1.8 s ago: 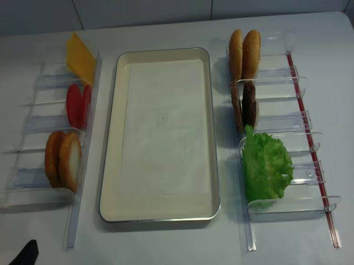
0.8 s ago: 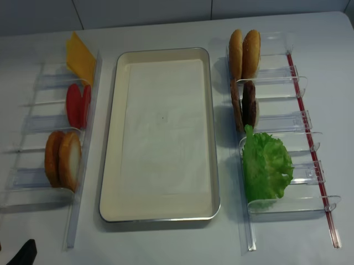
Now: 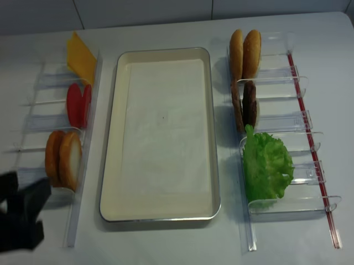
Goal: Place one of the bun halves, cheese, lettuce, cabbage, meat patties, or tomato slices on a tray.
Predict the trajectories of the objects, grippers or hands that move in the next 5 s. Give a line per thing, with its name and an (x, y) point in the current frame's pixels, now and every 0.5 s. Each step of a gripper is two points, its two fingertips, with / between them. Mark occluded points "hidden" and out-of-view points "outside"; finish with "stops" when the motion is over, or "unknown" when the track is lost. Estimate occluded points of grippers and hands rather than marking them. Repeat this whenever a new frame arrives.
bun half with pale cut face: (70, 162) (70, 162) (70, 162) (70, 162) (70, 162) (70, 162) (70, 163) (69, 161) (72, 152) (93, 142) (127, 144)
black robot gripper: (48, 180)/(14, 173) (75, 139)/(54, 130) (79, 140)/(59, 135) (81, 143)/(63, 141) (82, 147)/(64, 147) (80, 143)/(66, 147) (79, 140)/(68, 148) (78, 138)/(68, 146) (74, 133)/(66, 140) (85, 129)/(78, 135) (118, 130)/(110, 135)

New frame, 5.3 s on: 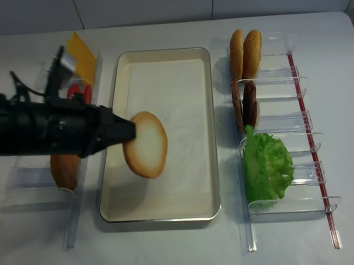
bun half with pale cut face: (145, 145) (161, 152) (165, 153) (163, 156) (160, 158) stops
black robot gripper: (136, 130)/(128, 136) (153, 138)/(146, 143) (157, 141)/(150, 146) (154, 145)/(148, 149) (163, 149)/(145, 156) (159, 148)/(139, 154) (143, 146)/(124, 153) (63, 135)/(56, 166) (30, 186)/(12, 211) (39, 243)/(1, 235) (43, 255)/(3, 236)

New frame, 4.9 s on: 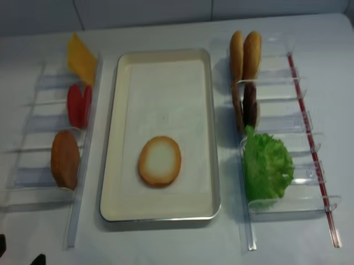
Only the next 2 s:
black robot gripper: (43, 255)/(3, 236) (43, 254)/(2, 236) (35, 245)/(1, 237) (30, 240)/(0, 237) (30, 240)/(0, 237)

